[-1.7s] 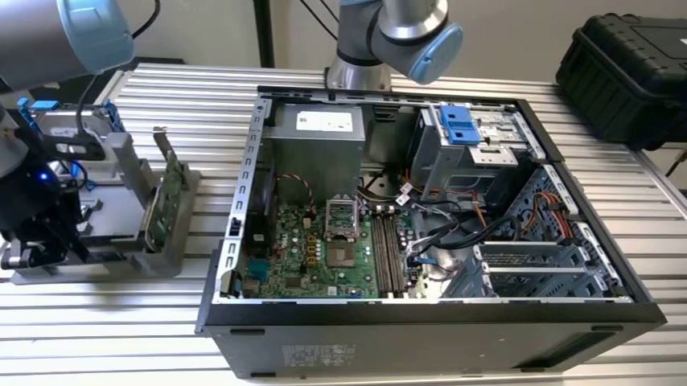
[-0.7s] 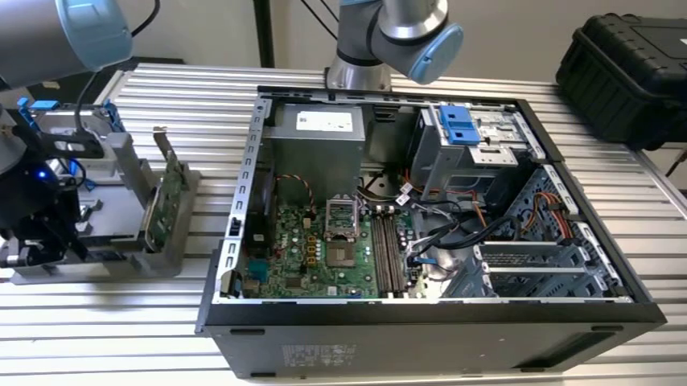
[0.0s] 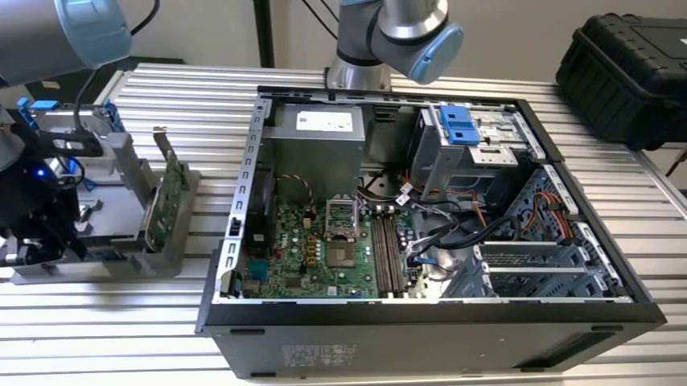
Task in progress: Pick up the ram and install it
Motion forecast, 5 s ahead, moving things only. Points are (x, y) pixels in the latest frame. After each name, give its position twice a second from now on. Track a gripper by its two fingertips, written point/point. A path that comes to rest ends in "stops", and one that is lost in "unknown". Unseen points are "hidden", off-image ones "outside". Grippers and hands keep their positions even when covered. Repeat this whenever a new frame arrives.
RAM stick: (64, 256) (63, 255) (62, 254) (61, 253) (60, 252) (59, 251) (59, 250) (58, 249) stops
gripper: (76, 257)/(76, 257) (75, 256)/(75, 256) (73, 254)/(73, 254) (72, 253)/(72, 253) (71, 252)/(71, 252) (71, 252)/(71, 252) (70, 251)/(70, 251) (69, 249)/(69, 249) (67, 248)/(67, 248) stops

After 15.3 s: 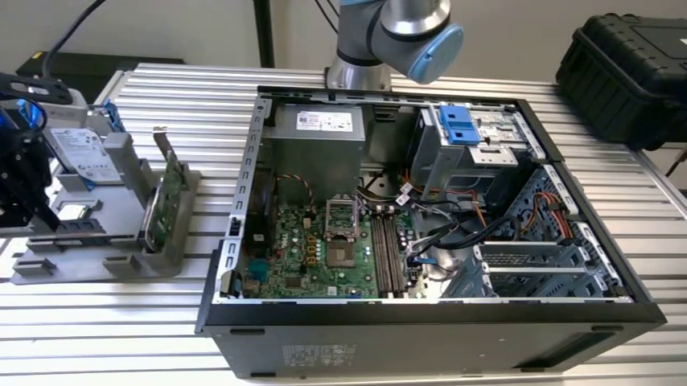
gripper: (48, 228)/(48, 228) (47, 227)/(47, 227) (47, 226)/(47, 226) (46, 226)/(46, 226) (46, 225)/(46, 225) (45, 224)/(45, 224) (43, 223)/(43, 223) (42, 221)/(42, 221) stops

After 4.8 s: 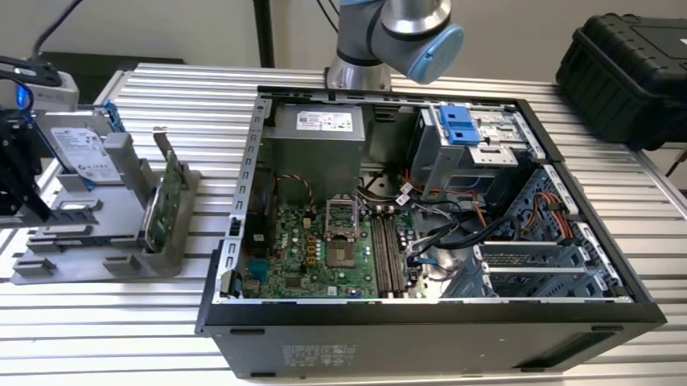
RAM stick: (32, 219) (31, 218) (31, 217) (30, 216) (29, 215) (28, 213) (27, 211) stops
gripper: (39, 218)/(39, 218) (38, 217)/(38, 217) (37, 216)/(37, 216) (36, 216)/(36, 216) (35, 214)/(35, 214) (34, 213)/(34, 213) (32, 211)/(32, 211) (31, 210)/(31, 210) stops

